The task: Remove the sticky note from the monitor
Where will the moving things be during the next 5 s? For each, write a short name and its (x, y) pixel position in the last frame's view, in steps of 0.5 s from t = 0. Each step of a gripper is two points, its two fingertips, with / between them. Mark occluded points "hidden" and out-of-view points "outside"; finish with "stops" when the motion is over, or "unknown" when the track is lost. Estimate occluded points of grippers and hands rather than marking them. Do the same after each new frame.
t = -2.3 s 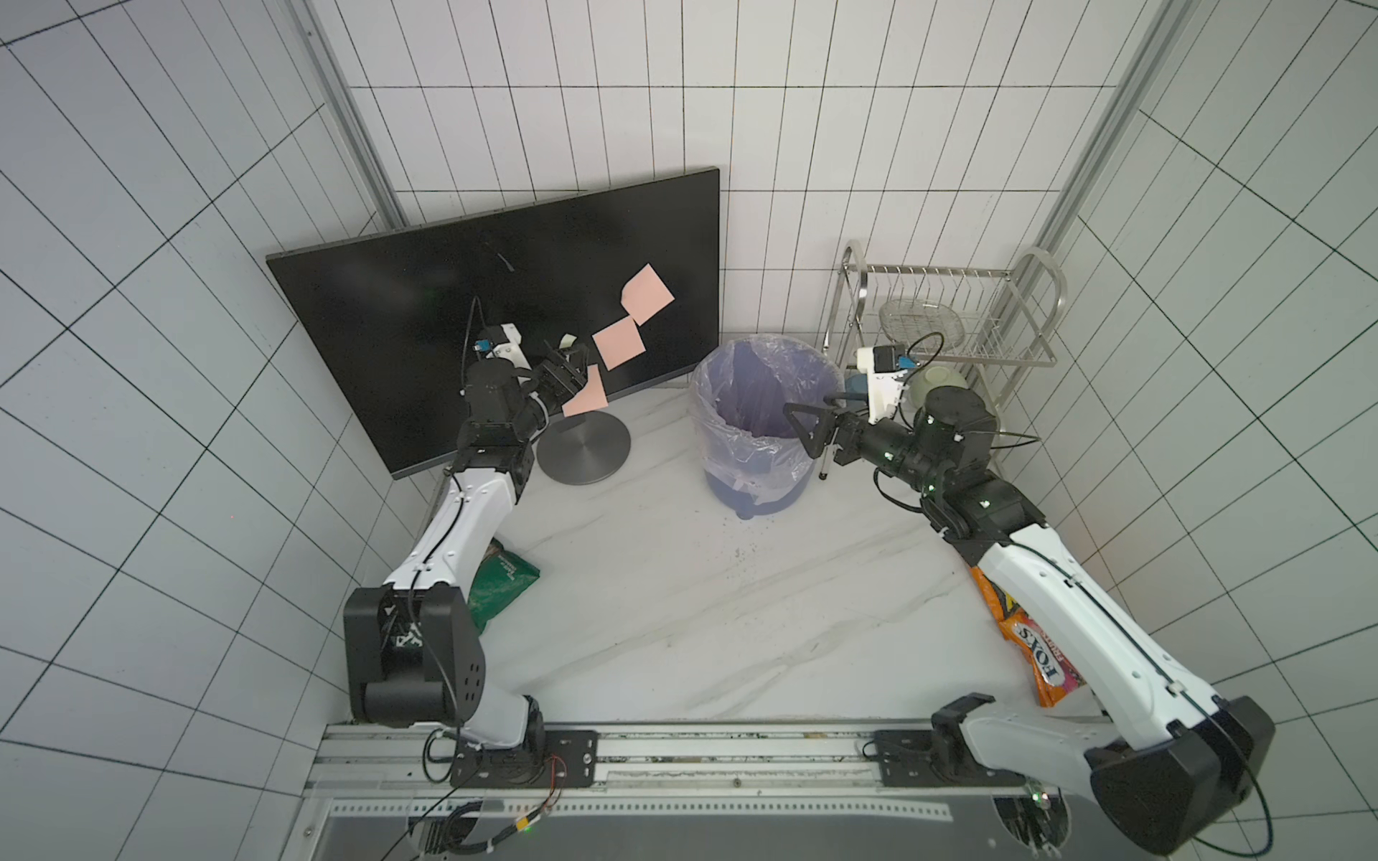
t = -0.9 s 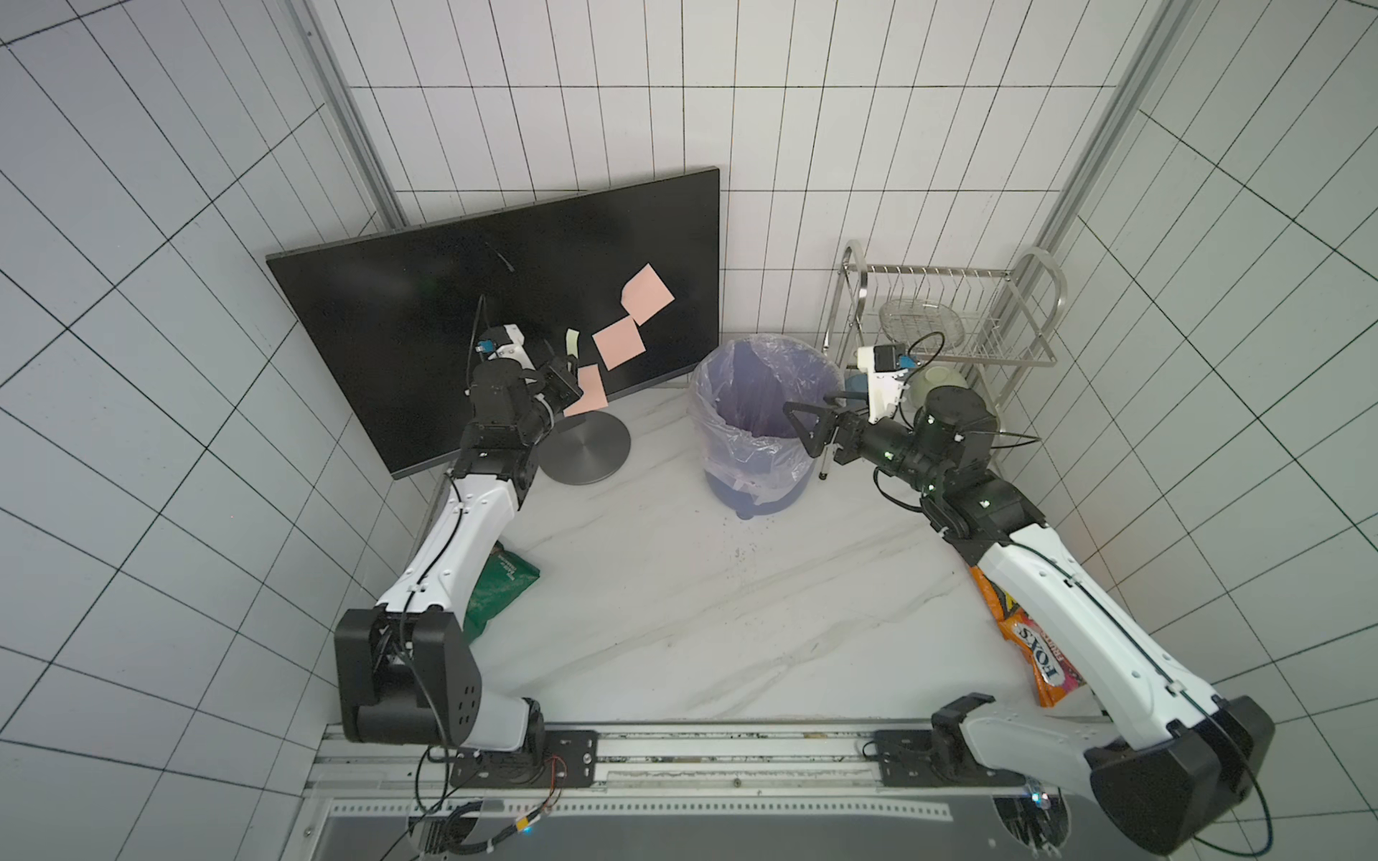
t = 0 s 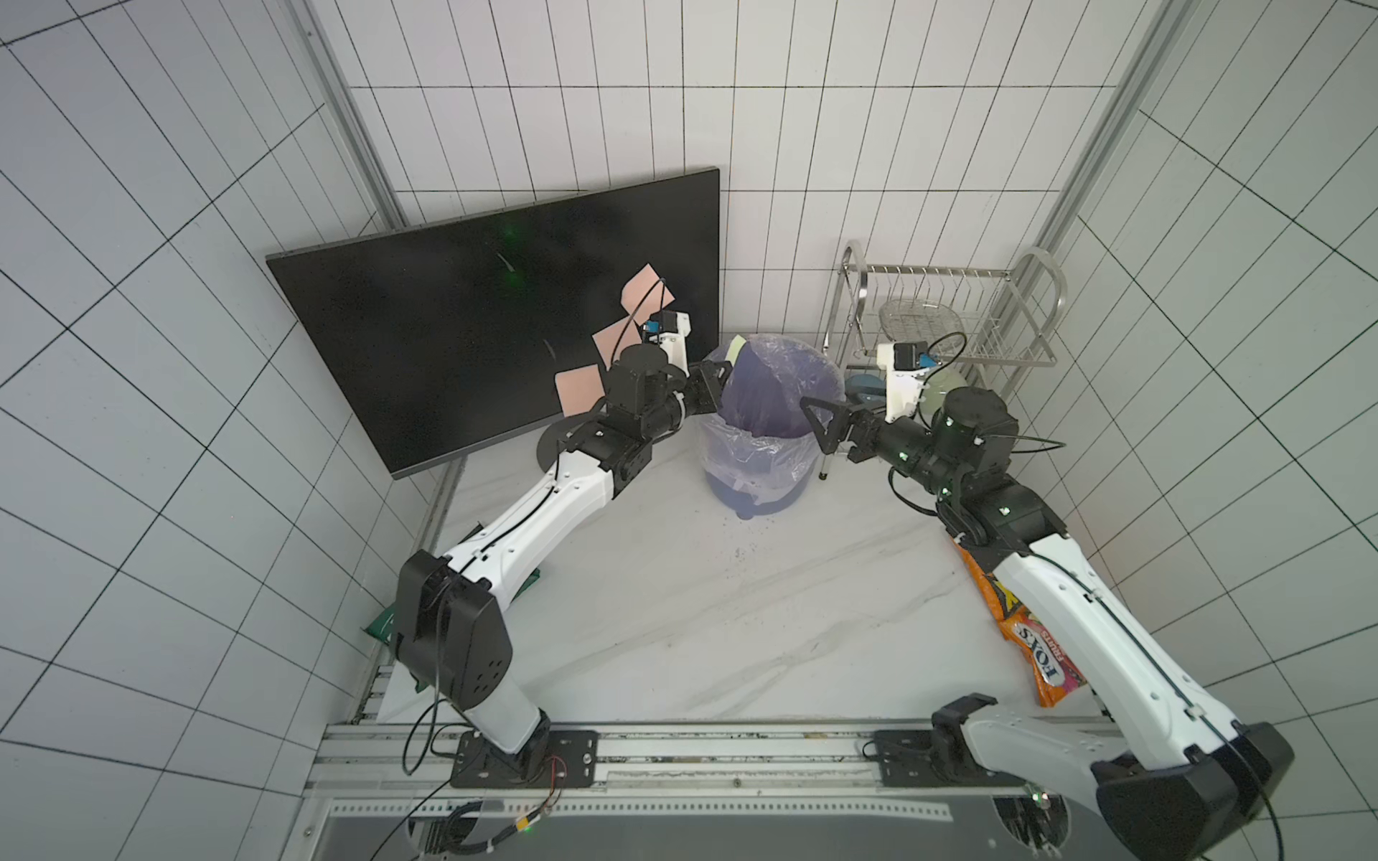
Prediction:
light green sticky note: (734, 349) (771, 426) hidden hidden hidden hidden hidden hidden hidden hidden hidden
pink sticky note: (579, 390) (579, 390) (579, 390) (579, 390) (579, 390) (579, 390) (579, 390) (580, 389) (585, 386) (628, 366) (708, 354)
robot's left gripper: (729, 366)/(730, 366) (744, 367)/(762, 364) (693, 366)/(734, 363) (577, 400)/(614, 382) (571, 423)/(602, 402) (570, 423)/(598, 401) (570, 415)/(592, 394) (577, 402)/(587, 393) (582, 397)/(582, 396) (616, 379)/(616, 379) (711, 359)/(712, 359)

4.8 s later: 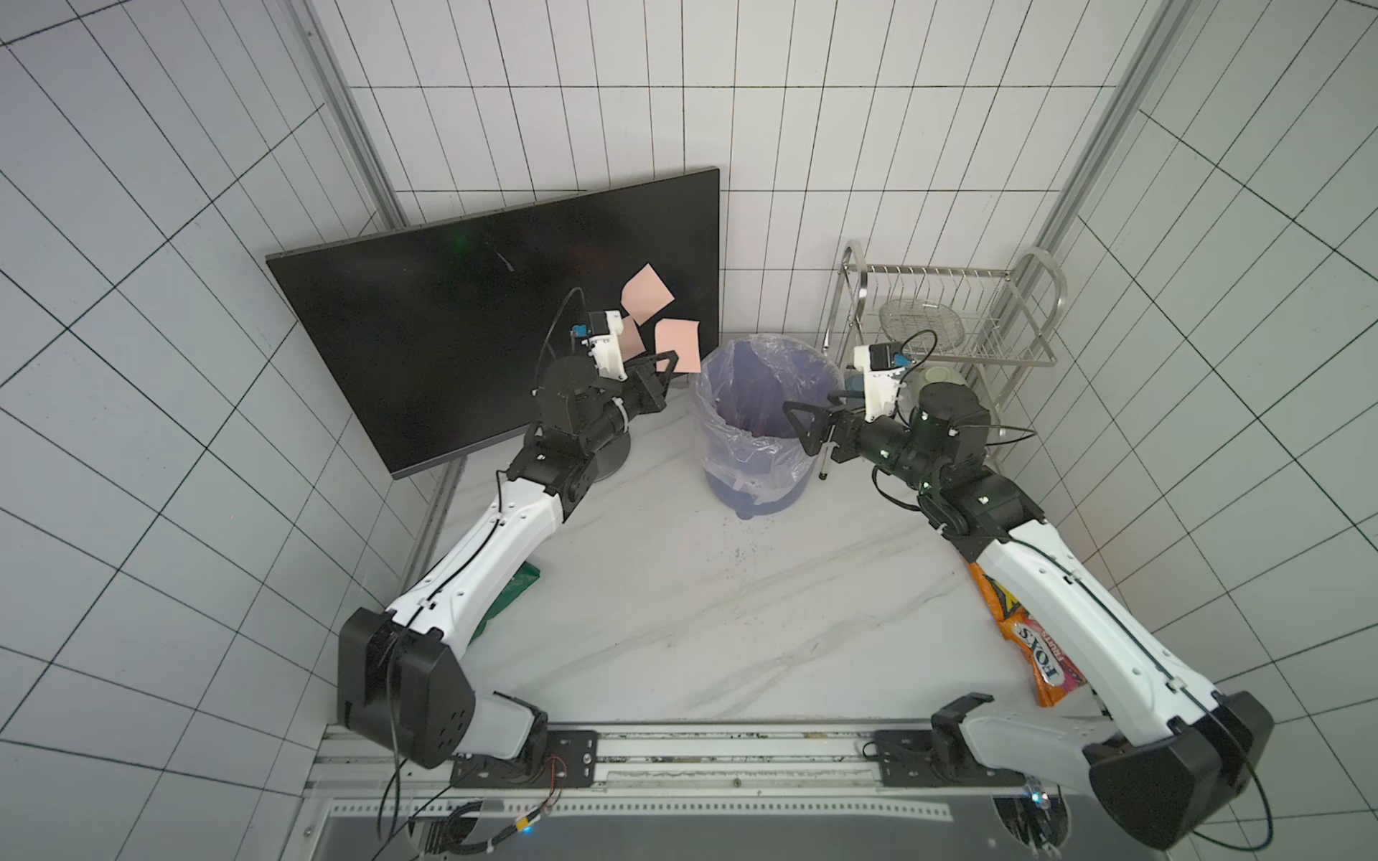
pink sticky note: (678, 344) (754, 368) hidden hidden hidden hidden hidden hidden hidden hidden hidden
robot's left gripper: (673, 356)/(673, 356) (750, 376)/(751, 376) (730, 368)/(761, 366) (613, 366)/(646, 350) (609, 386)/(635, 356) (614, 385)/(637, 355) (612, 383)/(634, 354) (607, 371)/(628, 342) (608, 370)/(630, 342) (604, 359)/(625, 331) (603, 354)/(624, 327)

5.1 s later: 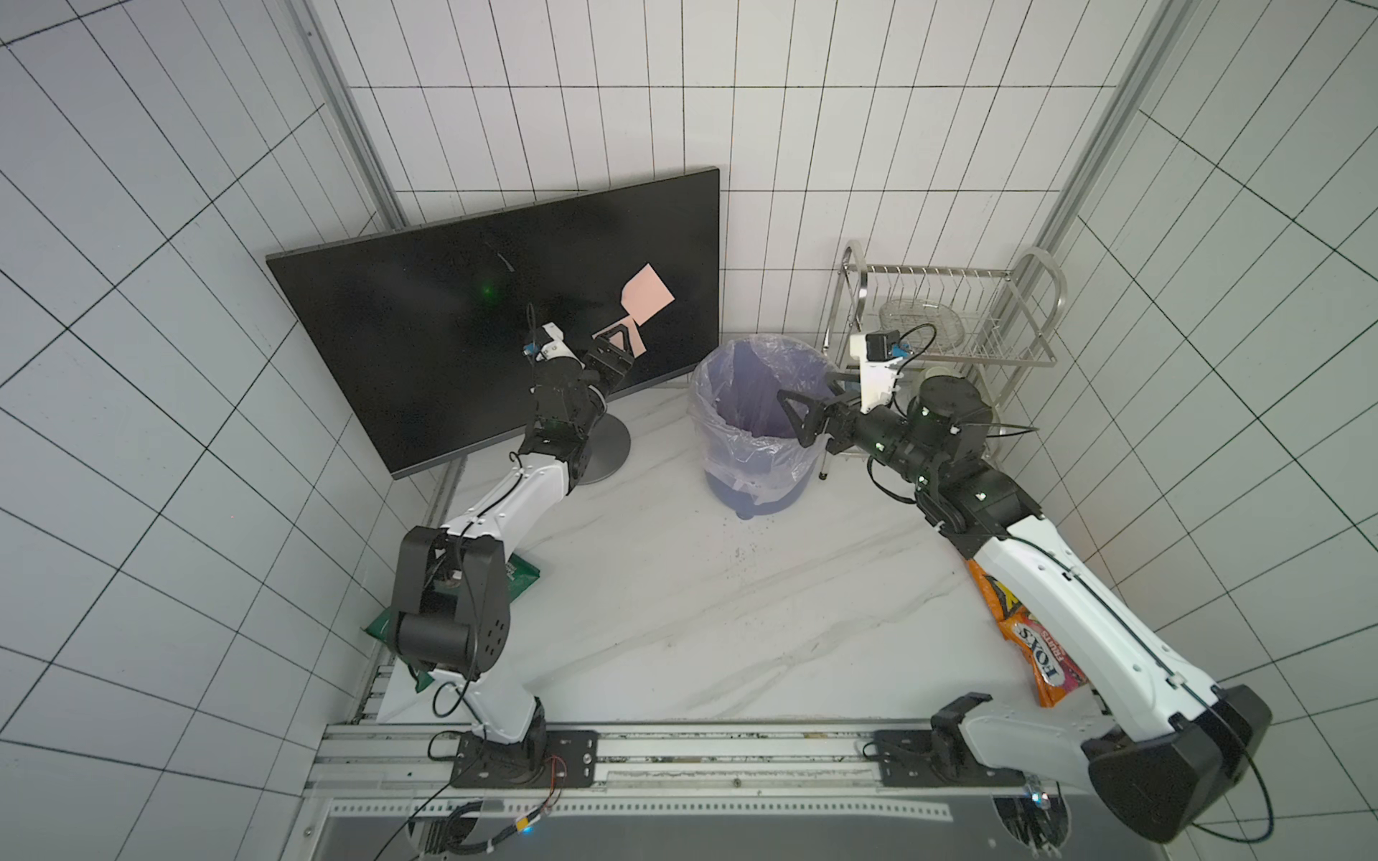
pink sticky note: (618, 342) (618, 342) (622, 342) (621, 343) (612, 348) (633, 354) (701, 352) (760, 359) hidden hidden hidden
robot's left gripper: (604, 354)/(623, 328) (609, 352)/(622, 335) (619, 348)/(621, 345) (619, 348)/(620, 348) (611, 351)/(611, 351) (613, 360)/(614, 359) (711, 357)/(712, 356) (762, 365)/(771, 362) (738, 365)/(772, 356) (646, 343)/(676, 324) (645, 346)/(673, 323)

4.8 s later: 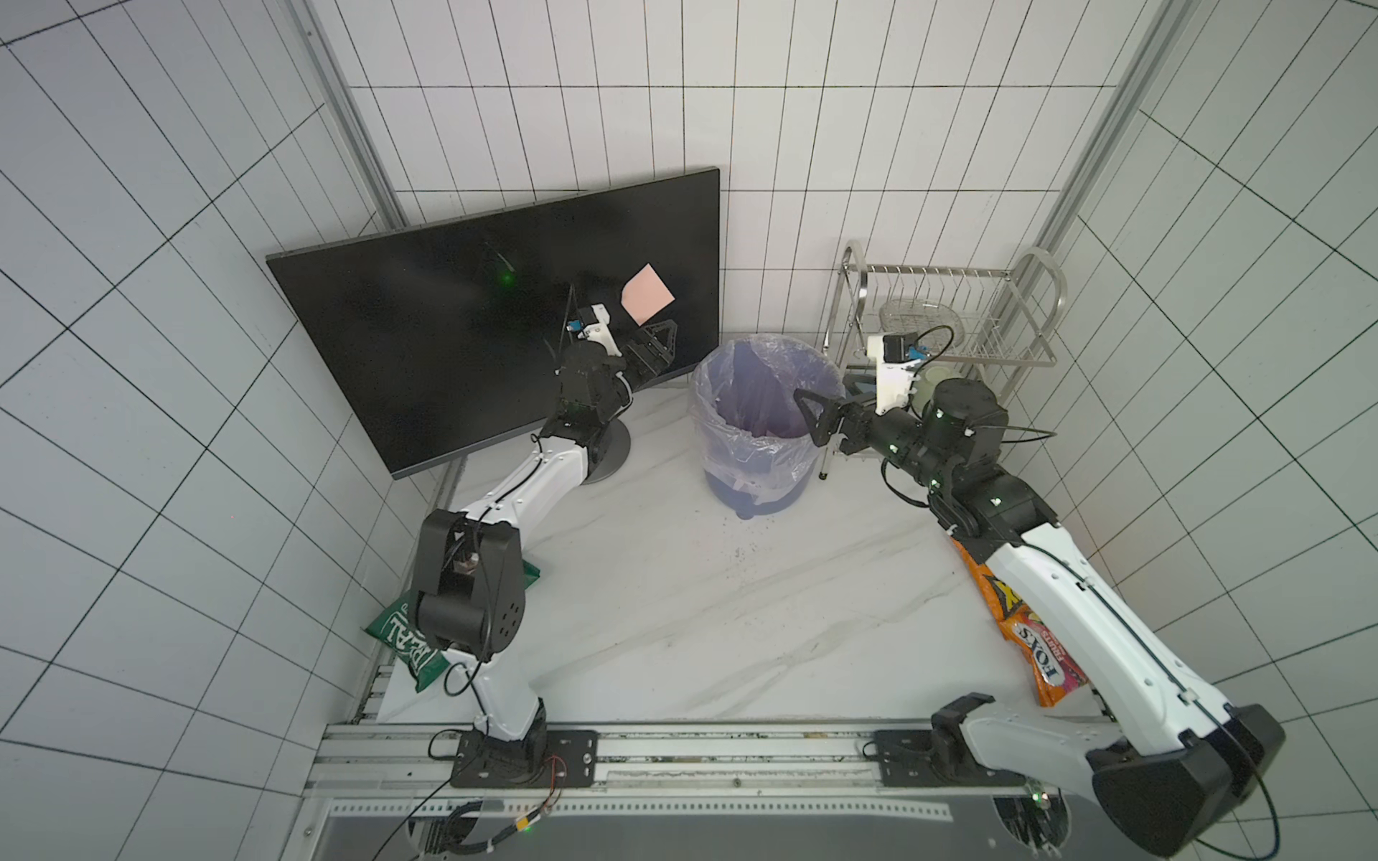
robot's left gripper: (646, 346)/(674, 324) (640, 338)/(667, 312) (639, 328)/(665, 301) (638, 322)/(664, 295) (638, 319)/(662, 292) (640, 318)/(664, 291) (645, 319)/(669, 290) (656, 333)/(680, 304) (651, 329)/(676, 300) (641, 318)/(666, 288) (638, 313)/(662, 284)

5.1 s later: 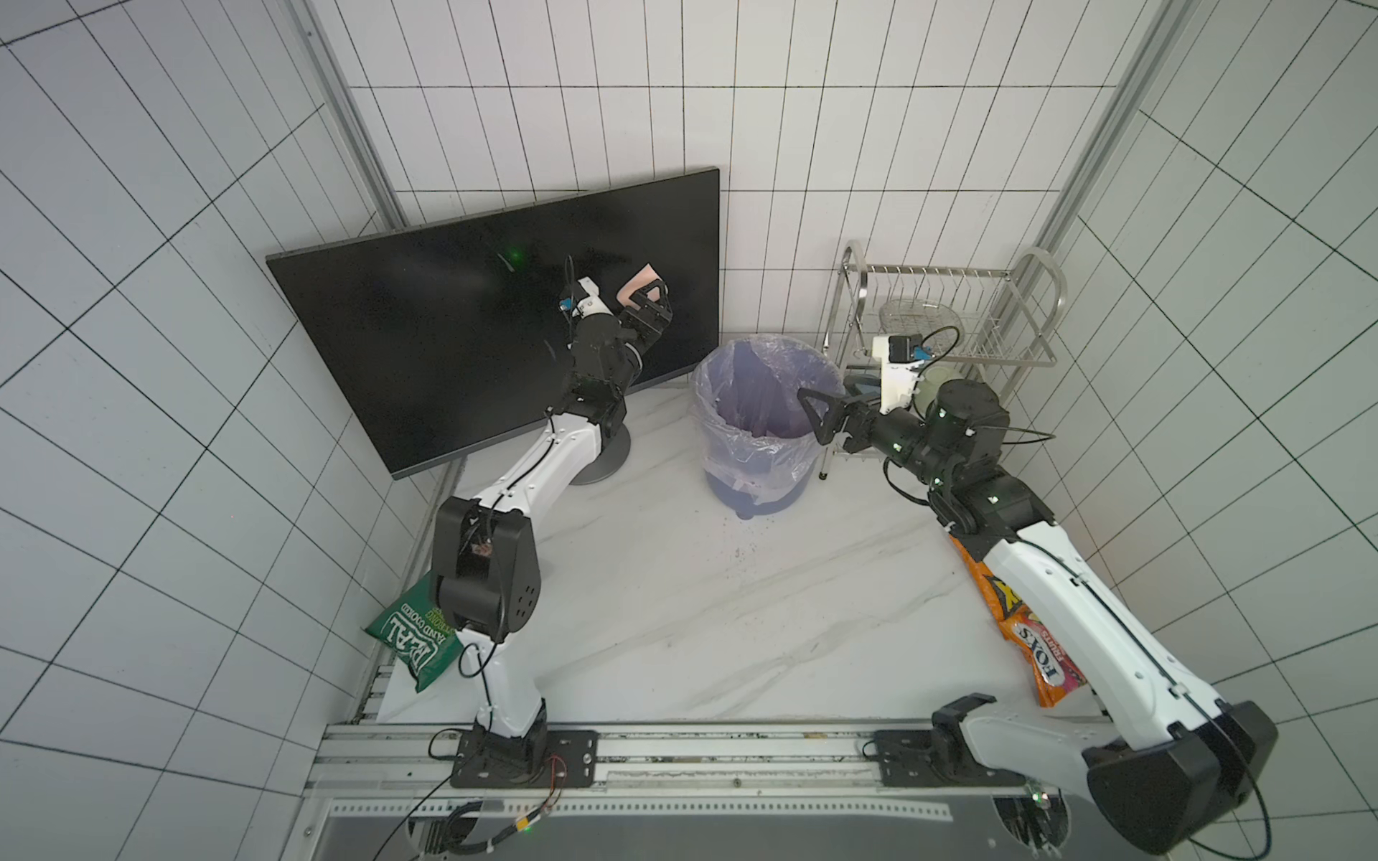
pink sticky note: (640, 288) (644, 291) (646, 291) (646, 292) (649, 294) (686, 314) (754, 347) hidden hidden hidden hidden
robot's left gripper: (636, 311)/(660, 283) (635, 306)/(651, 286) (635, 303)/(645, 291) (639, 300)/(640, 300) (640, 300)/(640, 299) (662, 305)/(663, 304) (749, 350)/(751, 350) (745, 358)/(778, 354) (599, 352)/(655, 344) (524, 489)/(577, 470) (515, 493)/(566, 478)
robot's right gripper: (800, 391)/(845, 380) (800, 390)/(845, 379) (800, 390)/(845, 379) (799, 390)/(843, 379) (799, 390)/(843, 379) (800, 390)/(844, 379) (819, 389)/(868, 380) (823, 390)/(873, 380) (904, 395)/(959, 401) (928, 485)/(983, 504) (910, 501)/(962, 513)

